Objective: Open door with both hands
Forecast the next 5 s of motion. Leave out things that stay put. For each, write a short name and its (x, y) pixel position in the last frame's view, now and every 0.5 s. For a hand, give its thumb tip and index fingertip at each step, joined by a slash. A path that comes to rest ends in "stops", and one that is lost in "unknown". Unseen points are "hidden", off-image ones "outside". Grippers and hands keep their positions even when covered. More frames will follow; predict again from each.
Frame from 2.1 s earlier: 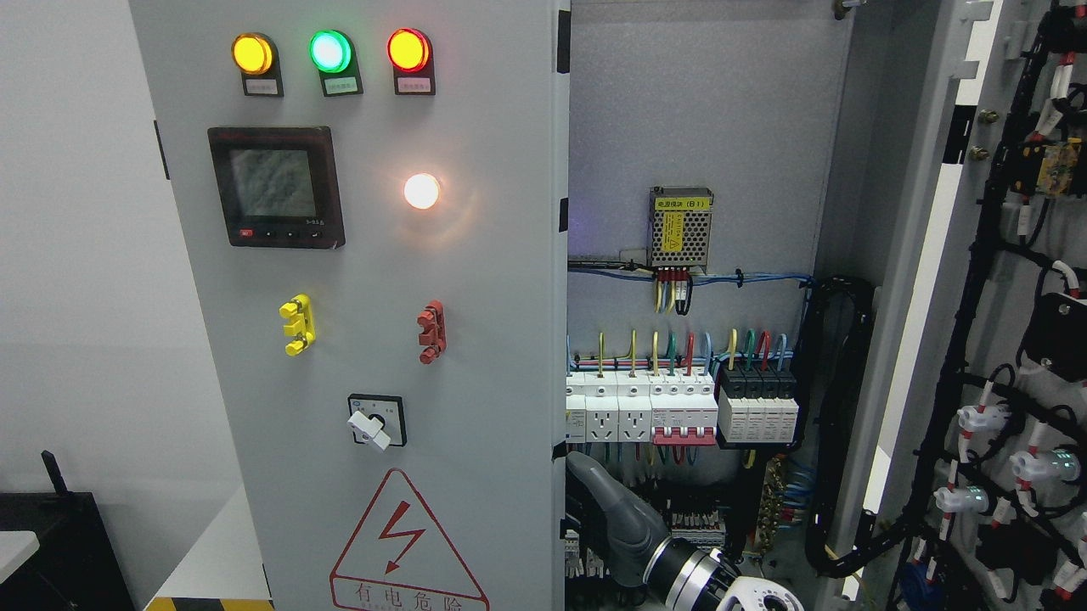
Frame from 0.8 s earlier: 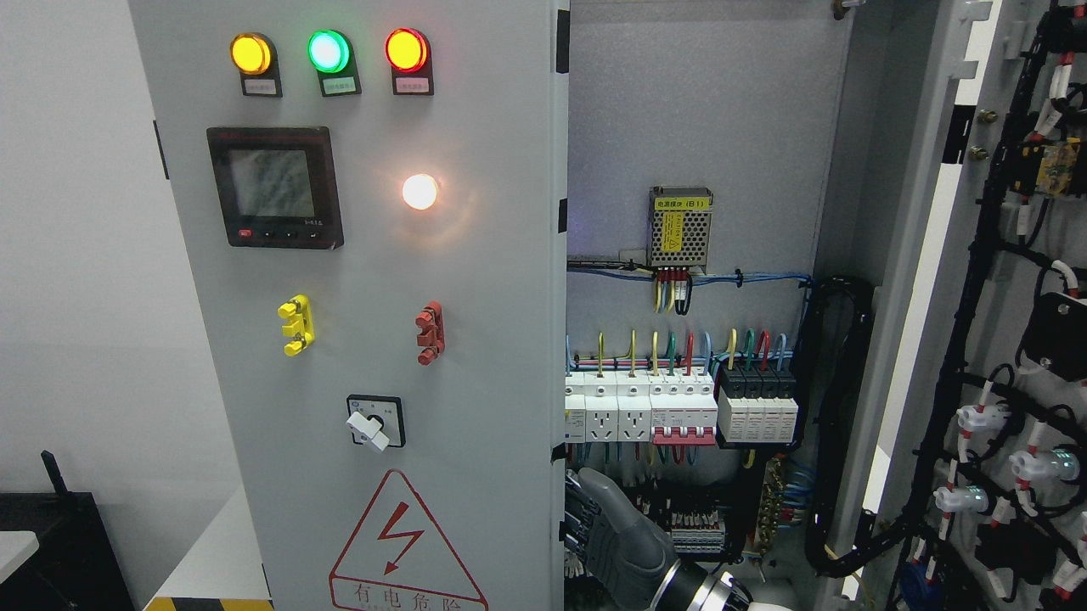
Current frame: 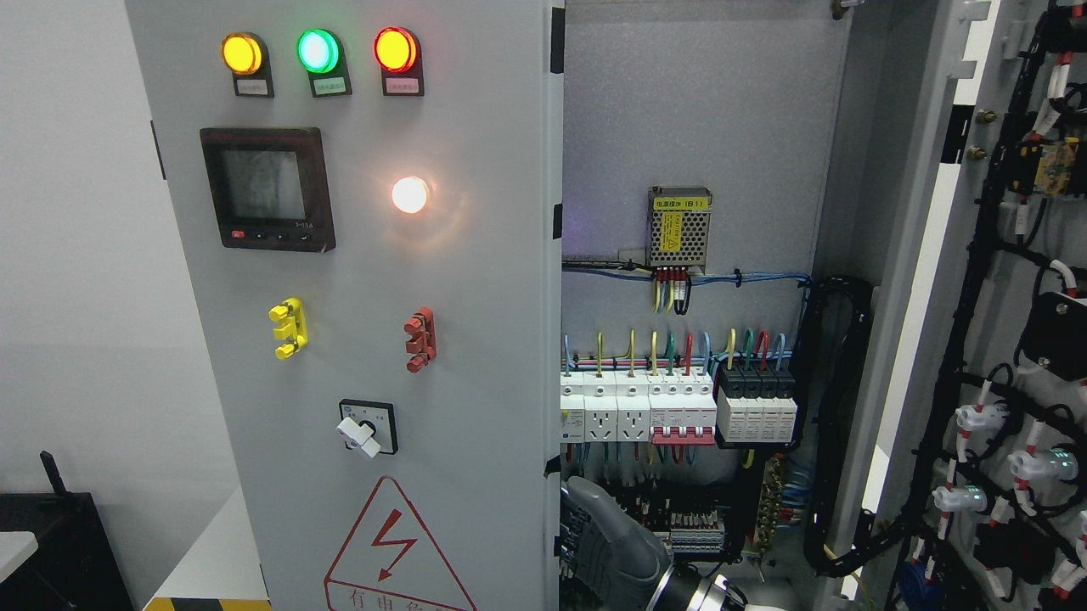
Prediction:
grey cabinet door with indicator lights and meter: (372, 302) (369, 302) (364, 302) (354, 302) (343, 302) (321, 302) (289, 302) (252, 302) (213, 302) (177, 302) (143, 297)
right robot hand: (569, 482)/(537, 502) (560, 491)/(530, 513) (552, 501)/(521, 524) (532, 521)/(503, 547) (513, 542)/(486, 570) (487, 572)/(458, 601) (431, 595)/(410, 609) outside outside outside outside

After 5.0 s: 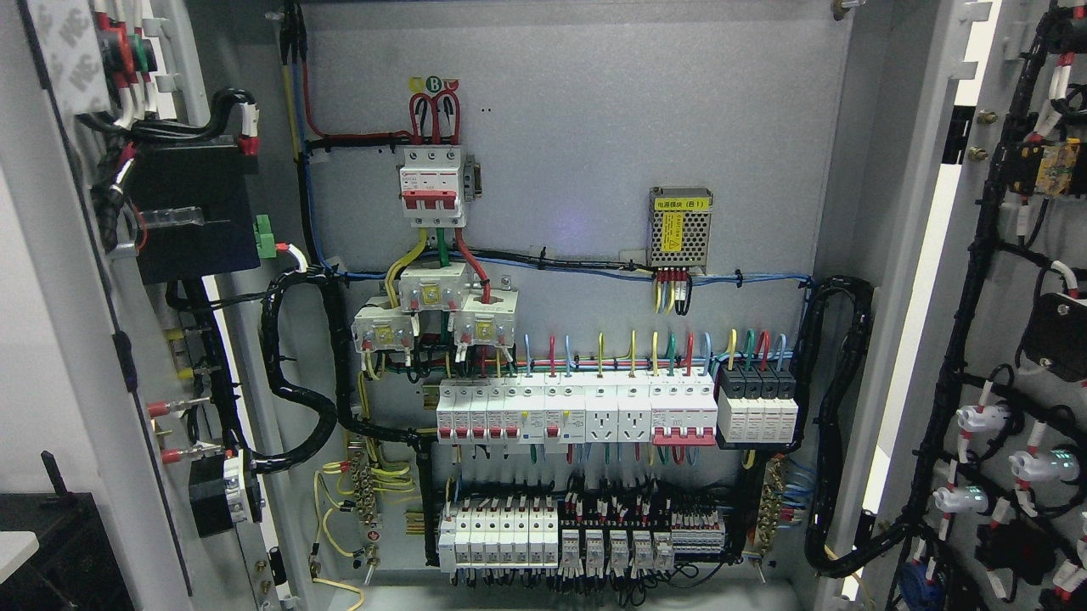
grey cabinet door with indicator lights and meter: (143, 297) (128, 304) (114, 310) (102, 317) stops

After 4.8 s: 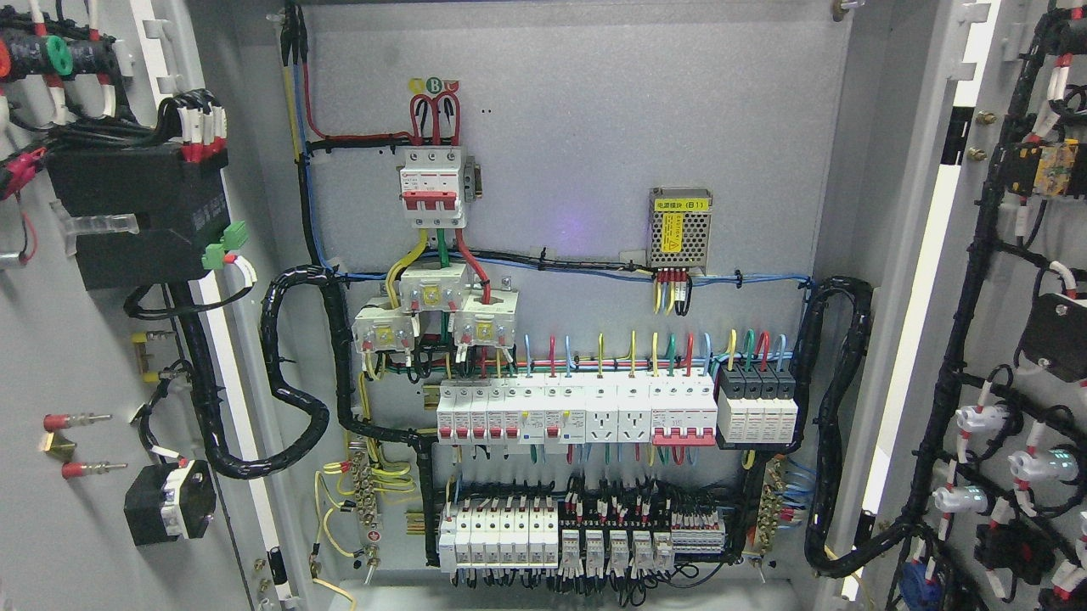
right robot hand: outside outside (863, 582)/(917, 526) (881, 573)/(917, 525) (896, 568)/(917, 524) (911, 571)/(918, 525) (930, 578)/(919, 526) (937, 596)/(921, 528) (959, 605)/(923, 529) (972, 609)/(926, 528) (979, 609)/(928, 525)

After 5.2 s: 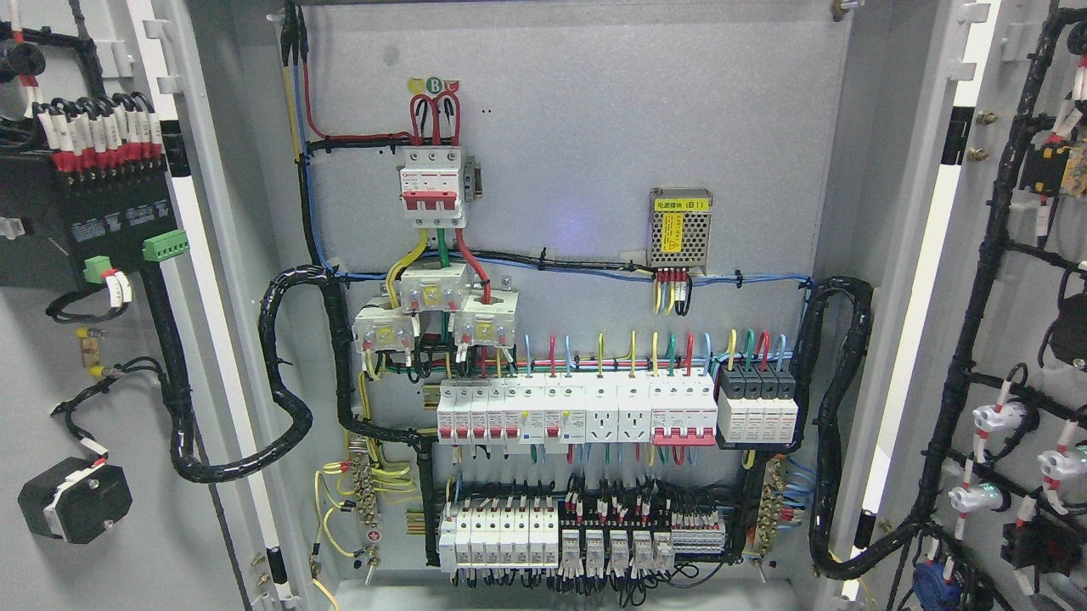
right robot hand: (982, 609)/(929, 524) (985, 609)/(929, 523) (989, 609)/(929, 523) (989, 609)/(927, 521) (994, 609)/(931, 521) (1001, 609)/(935, 521) (1003, 609)/(936, 521) (1007, 609)/(939, 522) (1009, 609)/(943, 524) outside outside

